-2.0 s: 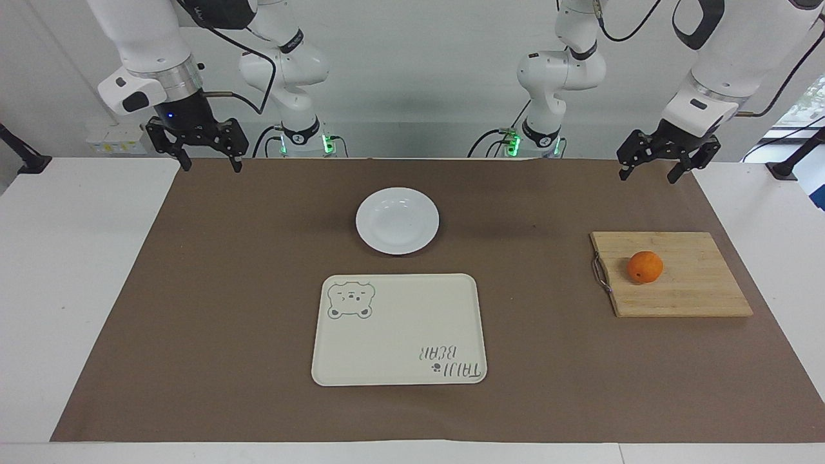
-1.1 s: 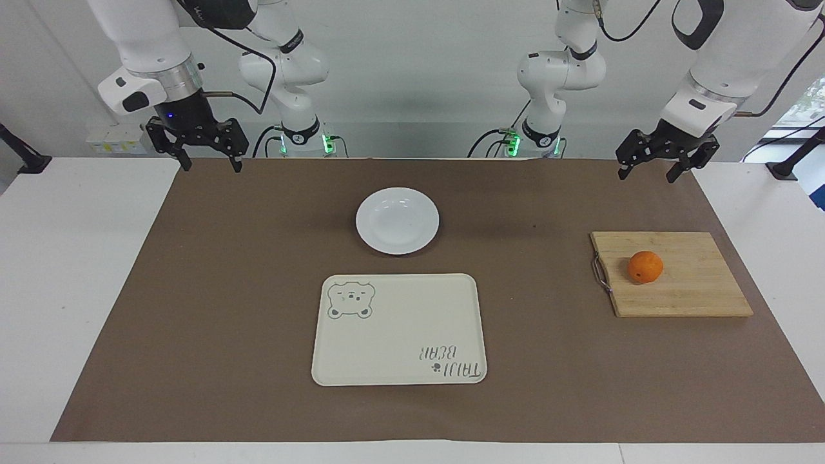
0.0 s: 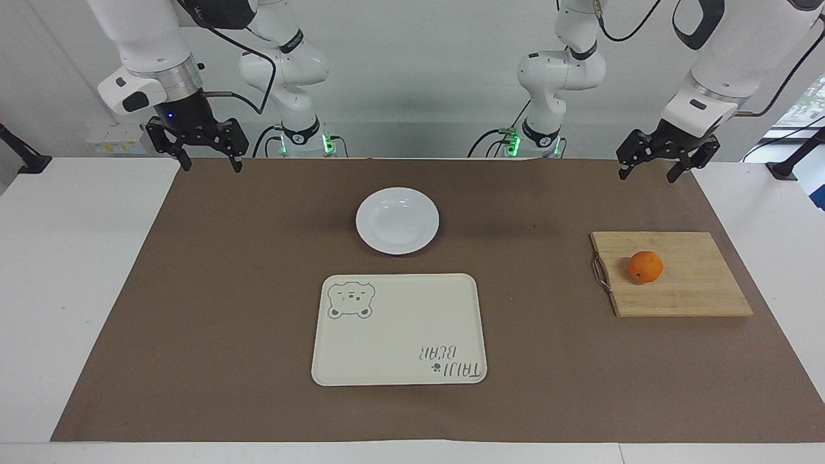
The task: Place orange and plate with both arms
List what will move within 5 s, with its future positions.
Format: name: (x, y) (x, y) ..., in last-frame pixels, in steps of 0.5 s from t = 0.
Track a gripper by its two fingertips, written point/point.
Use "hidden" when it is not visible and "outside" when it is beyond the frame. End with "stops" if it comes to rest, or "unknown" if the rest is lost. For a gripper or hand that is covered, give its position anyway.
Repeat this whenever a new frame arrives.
orange fruit: (644, 267) (644, 267) (644, 267) (644, 267) (644, 267) (644, 267) (644, 267) (646, 267) (657, 261) (671, 236) (657, 205)
robot's left gripper: (624, 176)/(670, 178) (624, 176)/(670, 178) (624, 177)/(669, 179) (632, 185)/(677, 186) (654, 202)/(697, 204) (650, 232)/(690, 234) (636, 257)/(674, 260) (631, 268)/(666, 270) (636, 270)/(667, 271) (653, 239)/(687, 239) (653, 197)/(690, 197)

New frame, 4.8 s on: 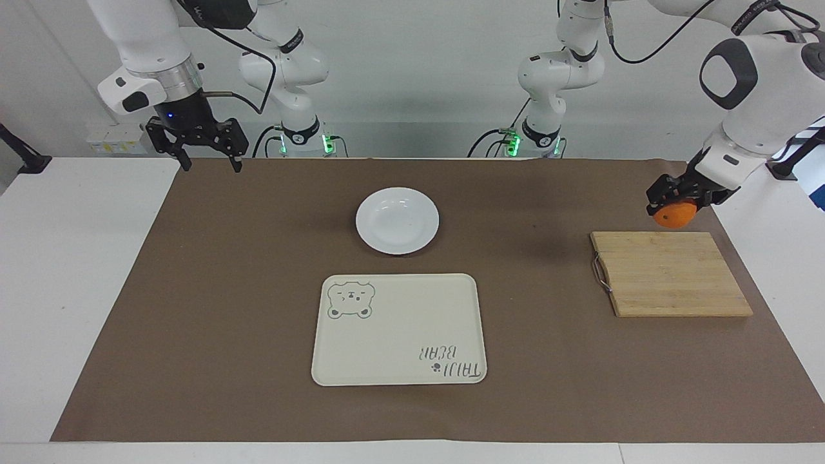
orange fruit: (674, 211) (629, 196) (561, 188) (488, 194) (437, 208) (410, 212) stops
robot's left gripper: (653, 214)/(689, 214) (621, 192)/(658, 193) (537, 185)/(574, 185) (468, 200)/(501, 198) (412, 216)/(442, 215) (392, 217)/(420, 216) (395, 219)/(428, 217) (440, 223)/(477, 220) (513, 220)/(552, 220) (573, 221)/(614, 223) (618, 196)/(661, 200)

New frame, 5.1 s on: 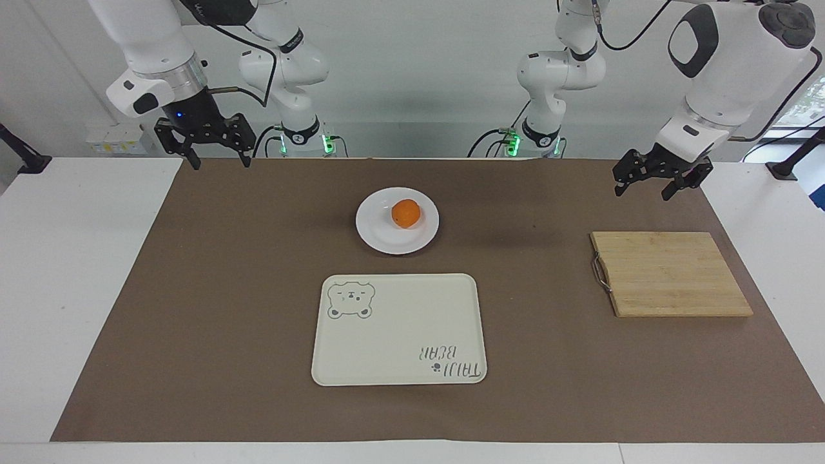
orange fruit: (406, 214) (406, 214) (406, 214) (406, 214) (406, 214) (406, 214) (408, 213) (415, 224) (420, 251) (425, 285) (425, 317)
white round plate: (397, 220) (397, 220) (397, 220) (397, 220) (397, 220) (397, 220) (399, 219) (401, 220) (402, 247) (403, 281) (403, 312)
robot's right gripper: (200, 166)/(246, 164) (268, 197)/(304, 185) (313, 213)/(339, 198) (339, 217)/(359, 202) (351, 221)/(369, 208) (361, 220)/(380, 207) (371, 217)/(375, 214) (373, 217)/(374, 216) (369, 233)/(369, 233) (373, 268)/(374, 267) (372, 302)/(373, 302)

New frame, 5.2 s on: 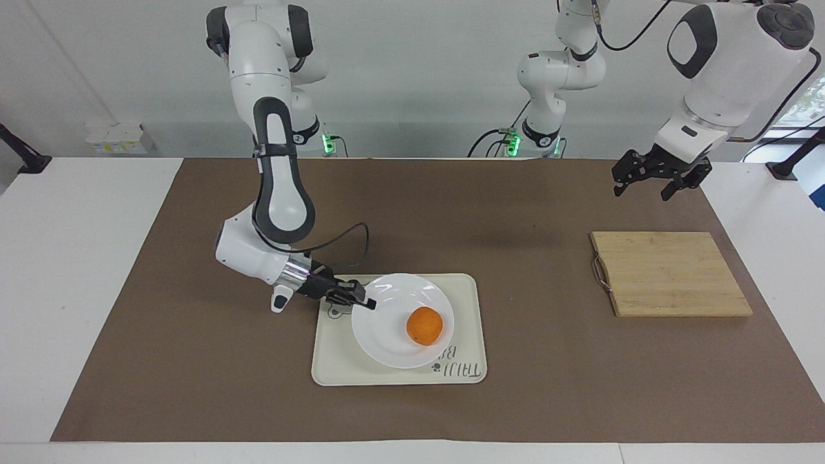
robot's right gripper: (372, 306)/(373, 306) (375, 308)/(376, 308) (366, 309)/(380, 306) (331, 298)/(361, 291) (275, 268)/(313, 262) (214, 237)/(257, 236) (199, 188)/(244, 189) (171, 144)/(219, 148) (182, 143)/(228, 147) (172, 138)/(220, 140) (172, 140)/(220, 142)

